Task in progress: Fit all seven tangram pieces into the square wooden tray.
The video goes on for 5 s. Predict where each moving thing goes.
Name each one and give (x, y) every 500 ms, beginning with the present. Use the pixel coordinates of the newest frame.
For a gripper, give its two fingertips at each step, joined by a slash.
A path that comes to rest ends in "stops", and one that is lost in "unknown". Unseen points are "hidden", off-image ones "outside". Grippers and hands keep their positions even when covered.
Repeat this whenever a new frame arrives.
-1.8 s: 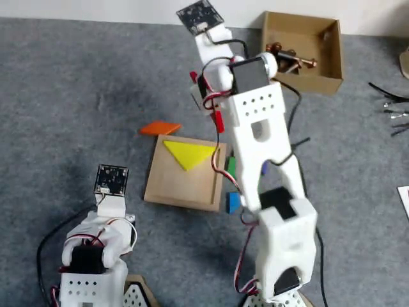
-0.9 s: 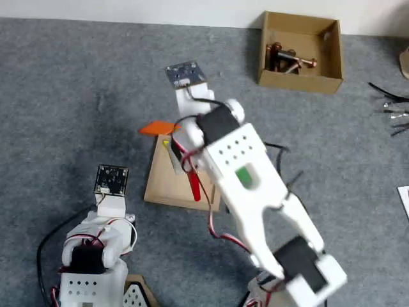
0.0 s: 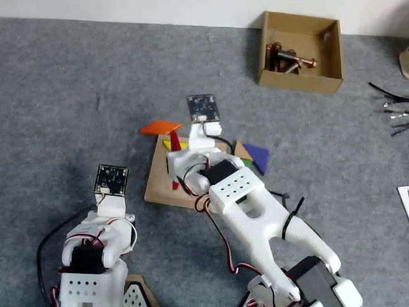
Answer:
red triangle: (180, 161) (164, 161) (166, 169) stops
right gripper: (175, 164)/(184, 164) (160, 165)/(169, 164) (160, 172)/(169, 172) (164, 176)/(175, 175) (168, 180)/(180, 178) (182, 180)/(195, 177) (211, 172)/(224, 168) (236, 166)/(248, 162) (237, 173)/(250, 169) (239, 180)/(252, 176) (241, 186)/(254, 181)

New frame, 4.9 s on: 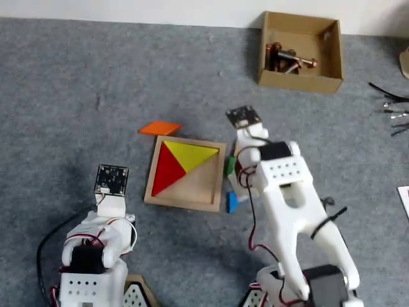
purple triangle: hidden hidden (258, 156) (258, 156) (258, 156) (258, 156) (260, 155) (256, 154) (248, 154) (240, 155) hidden
right gripper: (241, 186)/(254, 181) (240, 184)/(253, 179) (240, 182)/(252, 177) (243, 170)/(257, 165) (245, 157)/(261, 153) (246, 153)/(261, 148) (252, 154)/(263, 149) (250, 155)/(258, 151) (242, 156)/(249, 151) (234, 157)/(241, 151) (226, 171)/(230, 164)

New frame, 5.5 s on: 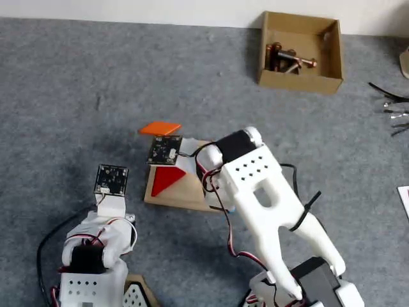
purple triangle: hidden hidden hidden (201, 195) (201, 191) (201, 187) (201, 186) (204, 187) (204, 192) stops
right gripper: (217, 194)/(219, 185) (217, 192)/(219, 184) (210, 203)/(209, 195) (204, 200)/(201, 192) (204, 196)/(201, 188) (204, 192)/(201, 184) (204, 191)/(201, 182) (203, 188)/(202, 180) (201, 193)/(199, 184) (197, 194)/(198, 185) (193, 196)/(196, 187)

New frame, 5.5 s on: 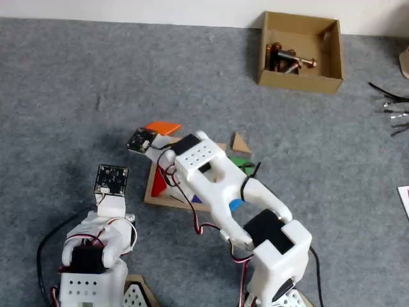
purple triangle: (203, 194) hidden (217, 188) hidden hidden hidden (226, 212) (224, 219) (224, 219) hidden hidden
right gripper: (189, 198)/(195, 188) (198, 199)/(203, 189) (208, 195)/(212, 186) (211, 193)/(215, 184) (213, 194)/(216, 186) (217, 197)/(219, 188) (229, 209)/(227, 196) (225, 201)/(230, 189) (240, 219)/(245, 205) (231, 233)/(235, 214) (227, 235)/(230, 215)

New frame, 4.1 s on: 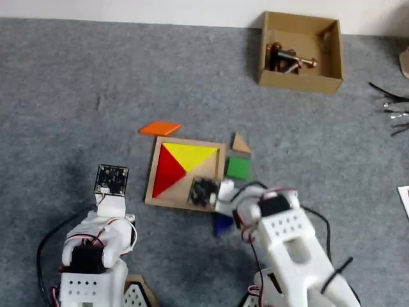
right gripper: (238, 228)/(242, 213) (229, 235)/(233, 214) (227, 235)/(229, 216) (226, 236)/(229, 220) (226, 238)/(228, 225) (226, 236)/(228, 228) (224, 228)/(226, 219) (212, 208)/(214, 200) (200, 191)/(202, 182) (198, 191)/(200, 180) (197, 200)/(200, 186)

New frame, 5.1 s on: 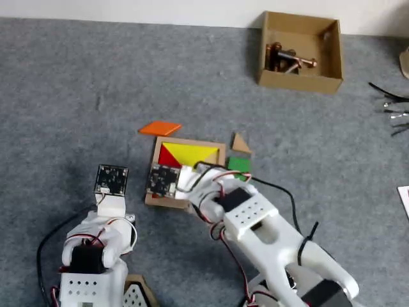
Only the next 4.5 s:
right gripper: (197, 201)/(201, 188) (196, 201)/(201, 188) (196, 200)/(202, 187) (201, 200)/(207, 188) (205, 200)/(212, 188) (214, 201)/(222, 189) (228, 201)/(237, 190) (248, 195)/(259, 188) (268, 188)/(282, 185) (273, 184)/(288, 182)

